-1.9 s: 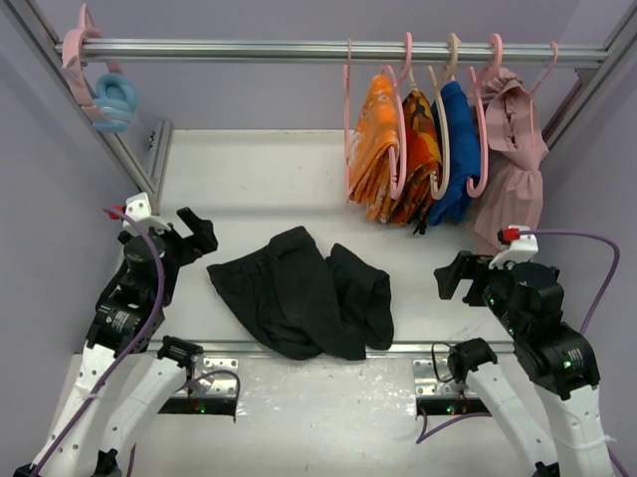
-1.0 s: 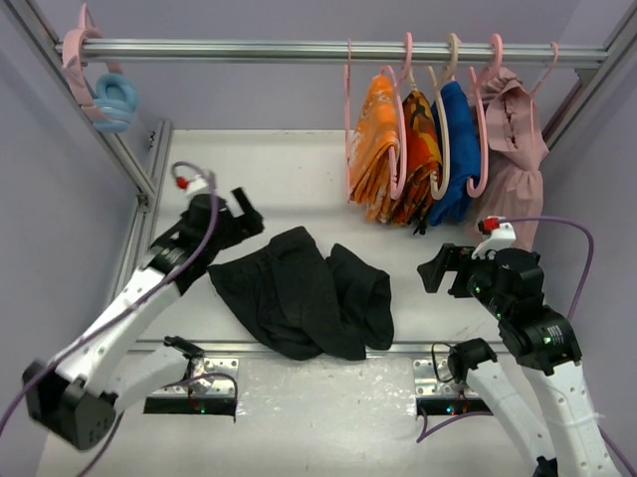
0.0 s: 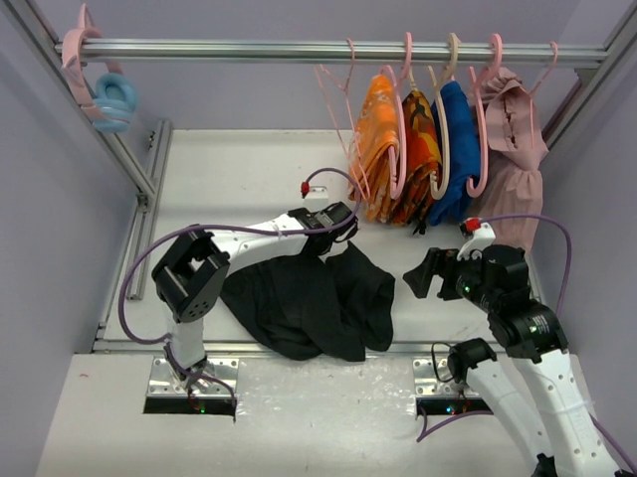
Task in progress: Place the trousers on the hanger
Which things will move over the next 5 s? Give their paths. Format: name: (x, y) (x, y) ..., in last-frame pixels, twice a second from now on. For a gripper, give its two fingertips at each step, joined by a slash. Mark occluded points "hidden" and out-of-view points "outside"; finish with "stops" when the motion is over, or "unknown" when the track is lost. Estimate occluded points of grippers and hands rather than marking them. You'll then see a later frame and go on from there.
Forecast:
black trousers: (309, 294) (288, 275) (267, 256) (264, 253) (265, 252) (267, 255) (261, 252) (261, 244) (282, 240) (294, 260) (301, 262)
robot's left gripper: (304, 245)/(310, 245) (274, 212)/(274, 212) (205, 164)/(205, 164) (166, 135)/(166, 135) (149, 125)/(149, 125) (183, 125)/(183, 125) (181, 117)/(181, 117) (174, 107)/(174, 107) (174, 118)/(174, 118) (215, 155)/(215, 155) (232, 148)/(265, 134)
robot's right gripper: (405, 275)/(437, 272) (376, 288)/(399, 282) (326, 340)/(340, 309) (338, 303)/(363, 276) (360, 298)/(389, 280) (376, 302)/(408, 286) (359, 314)/(384, 296) (362, 295)/(362, 295) (442, 264)/(442, 264) (445, 268)/(445, 268) (425, 262)/(462, 253)

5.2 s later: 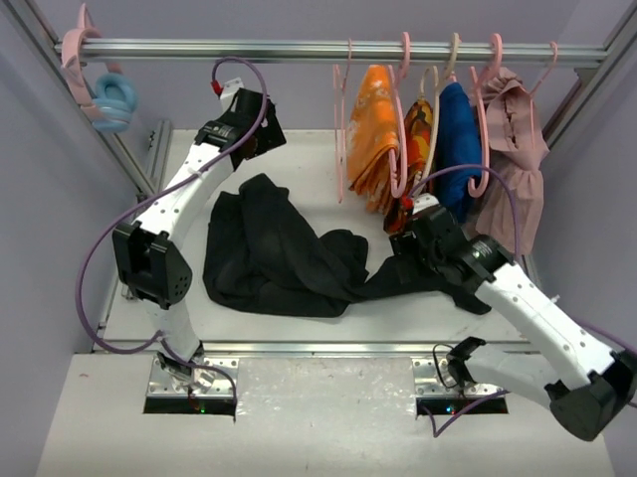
black trousers: (303, 260) (303, 260) (303, 260) (310, 260) (339, 260) (343, 267) (323, 269) (295, 274) (279, 282) (280, 282) (285, 281)
robot's left gripper: (238, 152)/(273, 141) (221, 213)/(254, 200) (187, 245)/(213, 221) (211, 250)/(234, 230) (235, 239)/(235, 239) (228, 238)/(251, 219) (228, 231)/(228, 231) (156, 256)/(158, 249) (170, 245)/(196, 217) (225, 253)/(252, 234) (207, 263)/(230, 241)
robot's right gripper: (403, 268)/(438, 256) (326, 324)/(344, 298) (281, 321)/(294, 298) (319, 301)/(319, 301) (378, 304)/(378, 304) (393, 315)/(403, 306) (379, 315)/(398, 297) (341, 303)/(360, 283) (348, 305)/(369, 283) (356, 322)/(381, 309) (345, 288)/(361, 287)

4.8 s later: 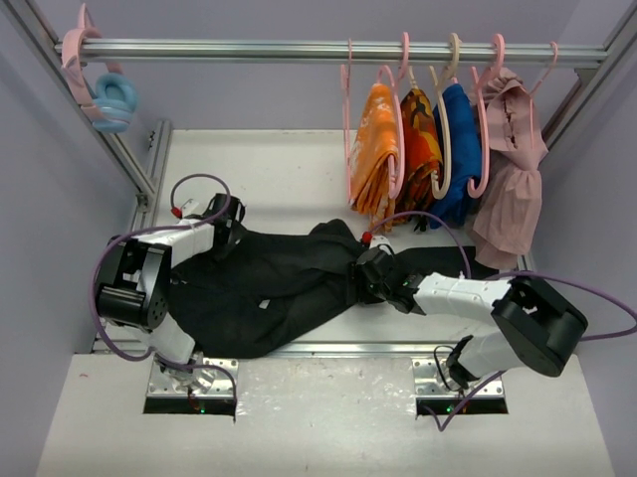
black trousers: (283, 282) (288, 278) (289, 282) (289, 286) (289, 287) (289, 287) (290, 288) (291, 288) (299, 289) (309, 291) (311, 291)
robot's left gripper: (211, 262)/(235, 240) (203, 260)/(225, 239) (199, 257)/(221, 236) (195, 260)/(219, 239) (195, 267)/(221, 246) (198, 268)/(223, 247) (199, 267)/(224, 247) (199, 267)/(224, 247) (199, 268)/(224, 247) (192, 255)/(217, 232) (186, 249)/(210, 223)
robot's right gripper: (346, 294)/(368, 292) (367, 284)/(367, 284) (384, 303)/(387, 302) (373, 289)/(396, 279) (353, 278)/(369, 273) (359, 276)/(361, 275) (360, 290)/(367, 288) (375, 280)/(375, 280) (446, 275)/(446, 275) (450, 271)/(483, 275) (419, 274)/(452, 270)

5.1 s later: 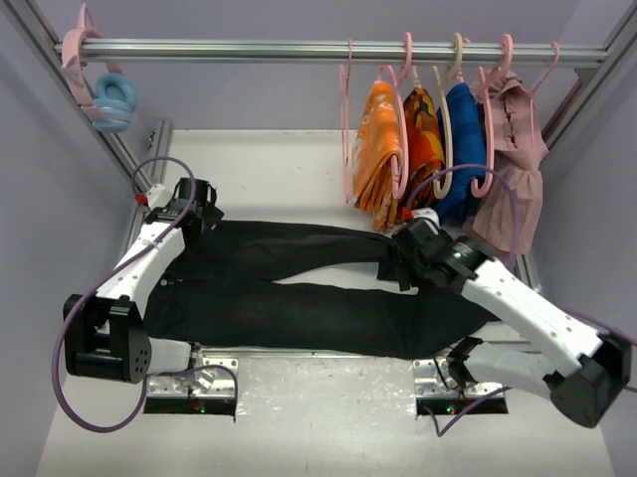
robot's left gripper: (187, 249)/(211, 223) (182, 266)/(206, 240) (173, 265)/(197, 238) (228, 252)/(257, 234) (258, 256)/(286, 243) (253, 262)/(282, 251) (247, 264)/(277, 253) (240, 267)/(270, 256) (220, 275)/(249, 259) stops
robot's right gripper: (409, 280)/(437, 275) (413, 304)/(446, 313) (424, 274)/(454, 290) (399, 266)/(418, 266) (417, 257)/(417, 257) (423, 230)/(423, 230) (429, 229)/(429, 229) (425, 242)/(426, 241) (414, 232)/(437, 228) (397, 284)/(415, 275) (404, 287)/(416, 280)

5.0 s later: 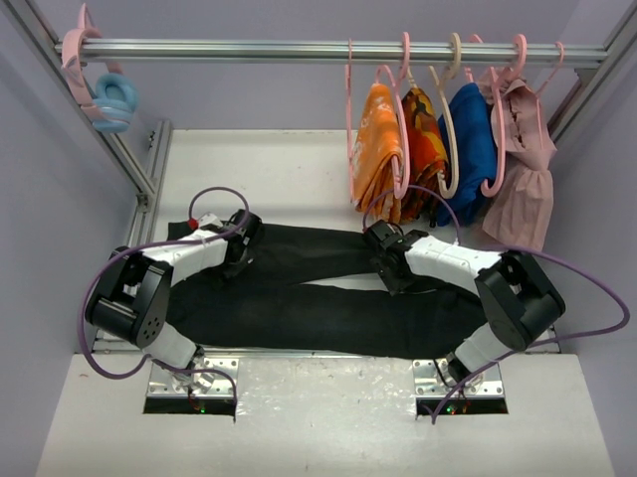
black trousers: (320, 291) (319, 291) (318, 291) (318, 291) (317, 290) (315, 286) (309, 269) (306, 268) (303, 269) (305, 275) (309, 276)
robot's left gripper: (220, 279)/(247, 260) (217, 273)/(243, 253) (214, 271)/(239, 251) (200, 236)/(223, 212) (202, 230)/(220, 212) (202, 219)/(202, 219) (163, 188)/(163, 188) (141, 191)/(141, 191) (137, 196)/(137, 196) (138, 220)/(138, 220) (151, 232)/(151, 232)
robot's right gripper: (401, 288)/(418, 278) (422, 280)/(422, 280) (428, 286)/(429, 285) (391, 268)/(424, 256) (387, 268)/(420, 257) (389, 271)/(422, 260) (391, 271)/(425, 267) (380, 302)/(406, 296) (371, 281)/(400, 279) (406, 244)/(434, 253) (419, 218)/(443, 230)

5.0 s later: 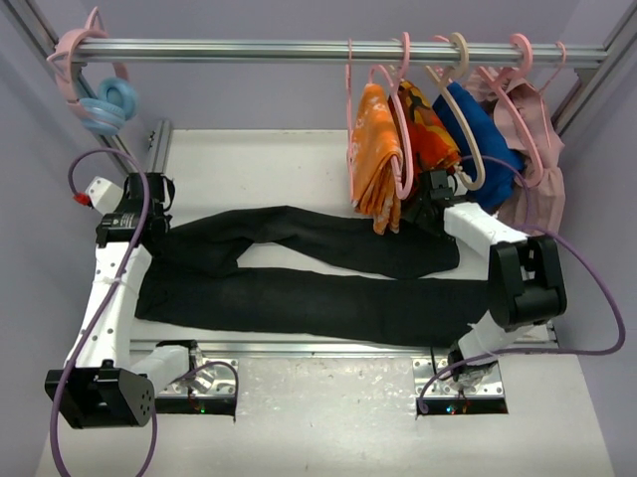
black trousers: (309, 276) (309, 276) (309, 276) (310, 277) (312, 279) (314, 281) (315, 281) (315, 281) (318, 281) (318, 282) (321, 293)
robot's left gripper: (151, 232)/(151, 232) (154, 232)/(154, 232) (156, 235)/(156, 235) (158, 236)/(158, 236) (156, 237)/(156, 237) (157, 238)/(157, 238) (157, 237)/(157, 237) (158, 238)/(158, 238) (165, 235)/(165, 235) (155, 204)/(155, 204) (147, 223)/(147, 223)
robot's right gripper: (419, 219)/(443, 232) (420, 221)/(443, 232) (419, 215)/(441, 229) (421, 217)/(440, 230) (438, 251)/(456, 267) (431, 217)/(450, 232) (433, 229)/(448, 241) (441, 235)/(441, 235) (465, 226)/(465, 226) (501, 240)/(501, 240) (501, 254)/(501, 254)

